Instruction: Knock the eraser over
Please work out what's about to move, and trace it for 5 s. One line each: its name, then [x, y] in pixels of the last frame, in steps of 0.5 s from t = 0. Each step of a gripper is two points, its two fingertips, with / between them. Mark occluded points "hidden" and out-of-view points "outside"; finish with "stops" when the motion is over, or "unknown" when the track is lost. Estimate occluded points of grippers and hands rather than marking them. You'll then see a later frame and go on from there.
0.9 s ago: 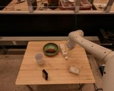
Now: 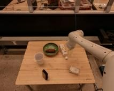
robot's right gripper: [69, 55]/[65, 45] [69, 55]/[65, 45] [69, 55]/[65, 45] [61, 58]/[58, 52] [56, 61]/[54, 58] [54, 67]/[51, 64] [53, 71]/[51, 67] [52, 77]/[50, 73] [53, 80]/[51, 75] [52, 84]/[49, 79] [49, 86]/[46, 81]

